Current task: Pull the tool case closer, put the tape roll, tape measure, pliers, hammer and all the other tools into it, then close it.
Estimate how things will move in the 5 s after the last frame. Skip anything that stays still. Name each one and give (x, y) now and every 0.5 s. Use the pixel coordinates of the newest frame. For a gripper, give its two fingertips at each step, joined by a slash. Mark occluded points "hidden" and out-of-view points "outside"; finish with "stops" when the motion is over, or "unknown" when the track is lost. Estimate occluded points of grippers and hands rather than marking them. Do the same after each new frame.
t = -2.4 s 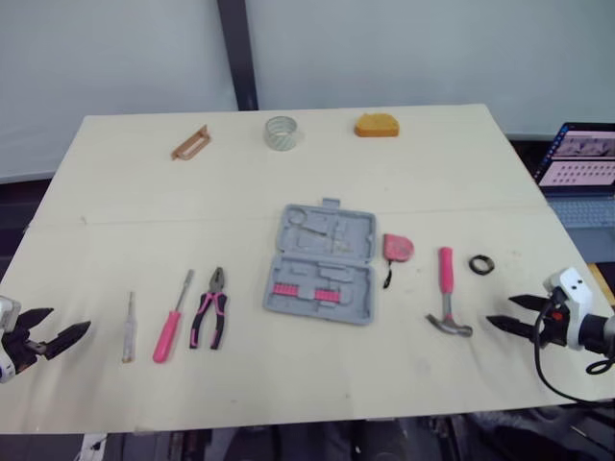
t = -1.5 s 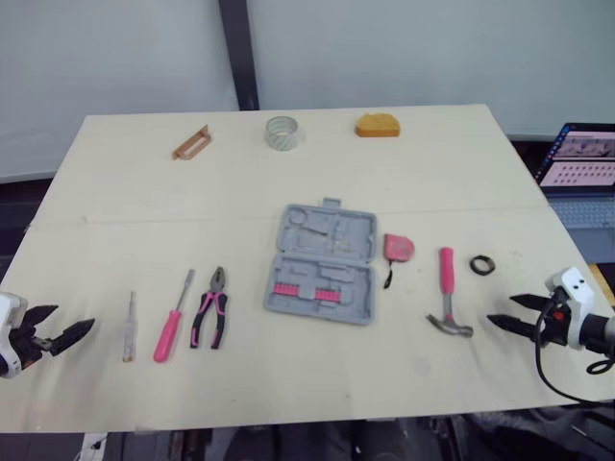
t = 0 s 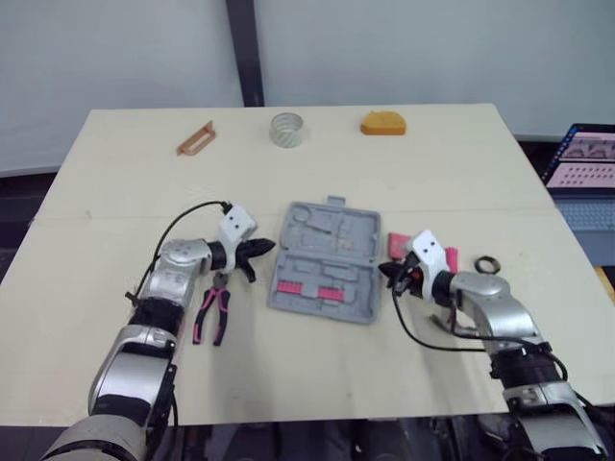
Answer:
grey tool case: (328, 261) (327, 261) (325, 261) (322, 266) (318, 297) (314, 324) (312, 344) (310, 365) stops
black tape roll: (486, 265) (486, 265) (486, 265) (486, 265) (486, 265) (487, 266) (490, 268) (493, 270) stops
left gripper: (276, 244)/(274, 244) (279, 251)/(277, 252) (286, 249)/(283, 250) (283, 254)/(280, 255) (275, 288)/(272, 289) (269, 316)/(266, 317) (265, 337)/(262, 338) (260, 357)/(258, 358) (262, 359)/(259, 361) (244, 341)/(243, 343) (119, 312)/(145, 324)
right gripper: (381, 266)/(378, 268) (372, 261)/(369, 262) (370, 260)/(367, 261) (368, 266)/(365, 266) (366, 293)/(363, 294) (366, 317)/(363, 318) (367, 337)/(364, 339) (369, 357)/(366, 359) (371, 360)/(368, 362) (391, 343)/(388, 345) (500, 299)/(481, 311)

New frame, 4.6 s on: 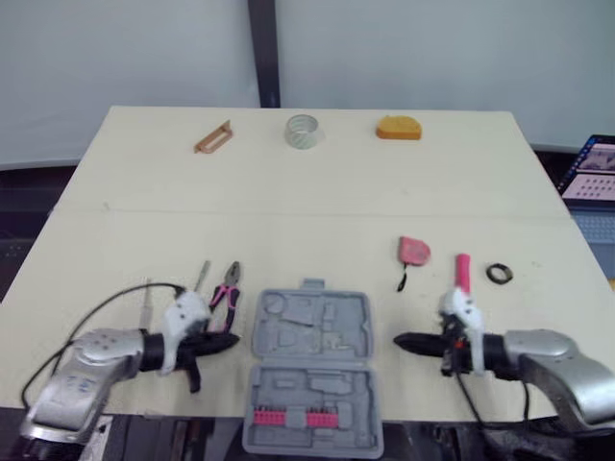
black tape roll: (499, 274) (494, 271) (493, 270) (492, 270) (493, 270) (494, 271) (494, 271) (494, 271) (494, 270) (471, 266) (360, 266)
left gripper: (239, 337)/(238, 339) (89, 305)/(122, 320) (69, 313)/(104, 325) (116, 303)/(148, 321) (208, 282)/(232, 309) (300, 260)/(317, 298) (368, 250)/(382, 292) (372, 246)/(386, 290) (372, 246)/(386, 290) (351, 249)/(364, 293) (257, 268)/(271, 309)
right gripper: (396, 339)/(393, 341) (526, 289)/(503, 303) (539, 295)/(514, 308) (532, 291)/(509, 302) (513, 279)/(495, 288) (494, 268)/(480, 274) (486, 262)/(475, 270) (487, 266)/(476, 276) (488, 271)/(483, 276) (465, 268)/(461, 273) (357, 269)/(353, 273)

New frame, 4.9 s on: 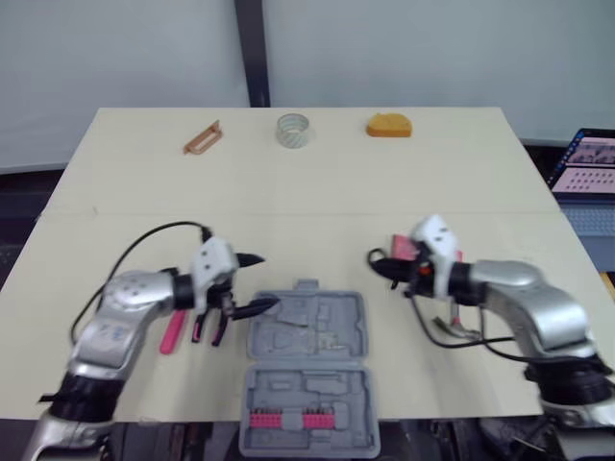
black tape roll: (378, 258) (288, 295) (276, 300) (263, 304) stops
pink tape measure: (406, 249) (403, 248) (400, 247) (398, 246) stops
left gripper: (266, 259)/(281, 300) (219, 302)/(234, 348) (217, 300)/(232, 345) (215, 299)/(231, 343) (213, 298)/(231, 341) (213, 297)/(231, 340) (213, 297)/(231, 339) (214, 294)/(231, 337) (212, 289)/(229, 332) (210, 287)/(228, 329) (198, 288)/(219, 327)
right gripper: (375, 262)/(371, 266) (283, 297)/(281, 301) (272, 302)/(269, 305) (261, 306)/(257, 310) (257, 307)/(253, 311) (257, 307)/(253, 311) (254, 305)/(247, 325) (254, 299)/(244, 336) (251, 296)/(247, 309) (251, 301)/(248, 306) (269, 300)/(264, 305)

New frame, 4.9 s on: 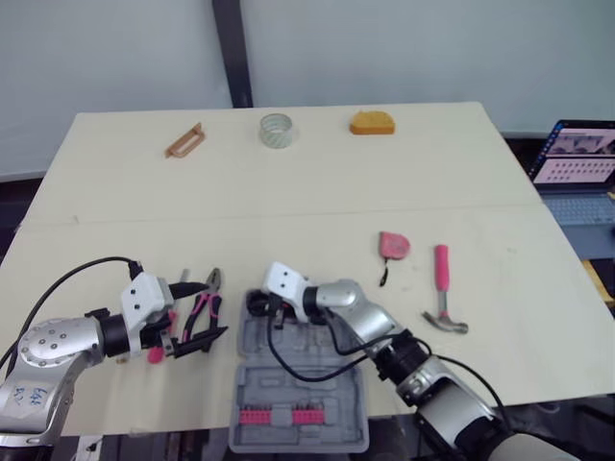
pink tape measure: (394, 246) (395, 246) (396, 246) (396, 246) (399, 246) (402, 247) (402, 247) (402, 247) (399, 267) (395, 292) (391, 319)
left gripper: (210, 286)/(229, 327) (151, 294)/(178, 326) (91, 301)/(127, 325) (45, 319)/(86, 337) (127, 296)/(159, 325) (238, 264)/(256, 306) (292, 256)/(304, 301) (303, 255)/(315, 301) (304, 264)/(312, 312) (304, 275)/(309, 324) (303, 289)/(304, 340)
right gripper: (250, 303)/(247, 307) (345, 284)/(333, 297) (440, 265)/(420, 286) (506, 280)/(479, 297) (476, 280)/(447, 295) (422, 275)/(392, 287) (394, 268)/(375, 281) (388, 269)/(380, 274) (389, 291)/(383, 295) (391, 318)/(385, 322) (392, 348)/(388, 352)

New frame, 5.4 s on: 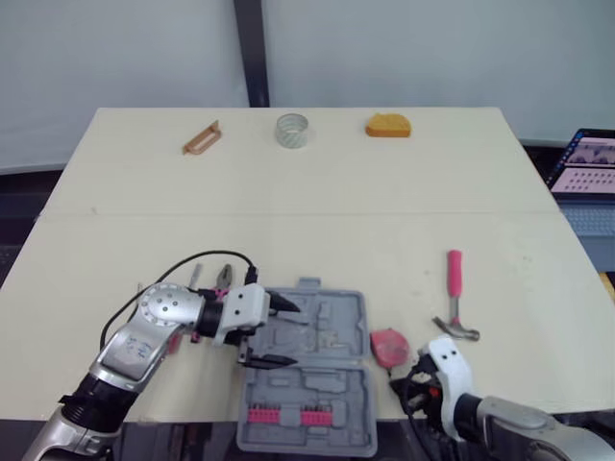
pink tape measure: (389, 348) (391, 362) (390, 361) (392, 363) (392, 364) (392, 362) (381, 321) (361, 311) (349, 310) (344, 309) (342, 309)
left gripper: (301, 310)/(298, 361) (299, 319)/(295, 370) (306, 314)/(301, 368) (313, 322)/(307, 377) (314, 323)/(308, 377) (314, 320)/(309, 375) (297, 298)/(299, 349) (290, 291)/(296, 340) stops
right gripper: (394, 380)/(389, 383) (394, 396)/(389, 399) (420, 369)/(402, 410) (387, 327)/(398, 376) (384, 341)/(398, 389) (386, 343)/(394, 383) (378, 301)/(381, 341) (358, 293)/(361, 329) (347, 293)/(349, 327) (342, 293)/(344, 326) (340, 294)/(342, 326)

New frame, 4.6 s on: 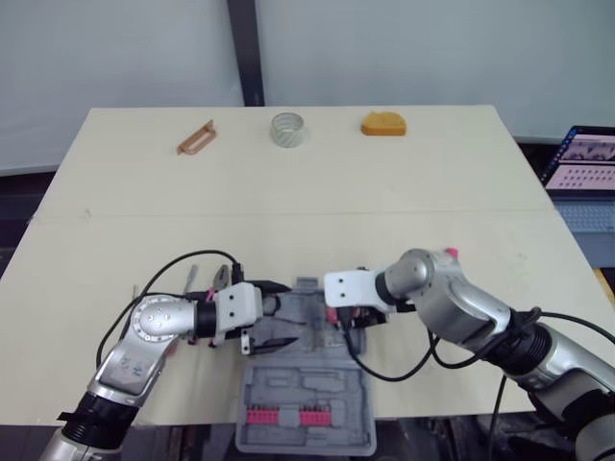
right gripper: (341, 293)/(343, 326) (340, 294)/(342, 327) (339, 289)/(342, 330) (337, 284)/(339, 327) (333, 283)/(332, 304) (335, 295)/(334, 305) (335, 294)/(334, 307) (333, 296)/(332, 302) (332, 296)/(331, 304) stops

